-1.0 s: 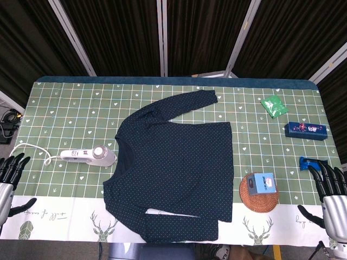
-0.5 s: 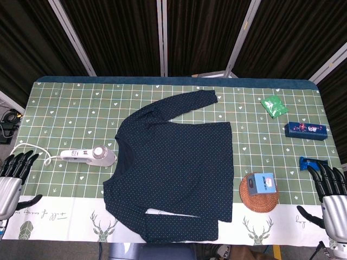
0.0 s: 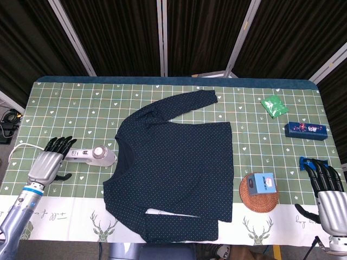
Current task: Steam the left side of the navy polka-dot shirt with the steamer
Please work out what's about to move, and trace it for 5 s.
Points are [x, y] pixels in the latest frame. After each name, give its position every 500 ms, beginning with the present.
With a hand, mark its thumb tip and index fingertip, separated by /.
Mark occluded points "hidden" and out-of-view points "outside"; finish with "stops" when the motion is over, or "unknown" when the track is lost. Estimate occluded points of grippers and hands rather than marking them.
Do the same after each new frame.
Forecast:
white handheld steamer: [91, 156] [91, 156] [91, 156] [88, 153] [97, 151] [129, 147] [145, 153] [149, 157] [159, 166] [167, 174] [164, 173]
left robot hand: [71, 175]/[76, 140] [84, 161]/[89, 131] [86, 159]/[92, 128] [84, 156]/[85, 142] [91, 153]/[92, 142] [121, 149]/[124, 139] [138, 154]/[143, 144] [142, 159]/[146, 149] [151, 167]/[156, 157] [158, 175]/[164, 165] [156, 174]/[162, 163]
right robot hand: [296, 205]/[304, 165] [297, 203]/[304, 160] [297, 203]/[304, 160] [296, 203]/[304, 160] [296, 204]/[303, 161] [301, 200]/[304, 159] [306, 199]/[306, 159] [309, 199]/[306, 159] stops

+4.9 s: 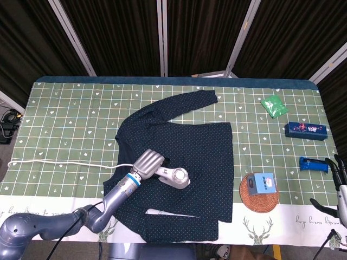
white handheld steamer: [168, 175] [152, 165] [140, 161] [150, 174] [157, 185] [155, 185] [146, 180] [139, 180] [149, 188] [150, 182] [124, 163]
left robot hand: [159, 175]/[165, 165] [144, 167]/[150, 157] [132, 163]/[137, 152] [142, 175]/[148, 164] [147, 185]/[156, 176] [146, 185]/[155, 175] [137, 181]/[145, 171] [130, 181]/[138, 171] [140, 188]/[148, 179] [140, 182]/[148, 172] [115, 165]/[120, 153]

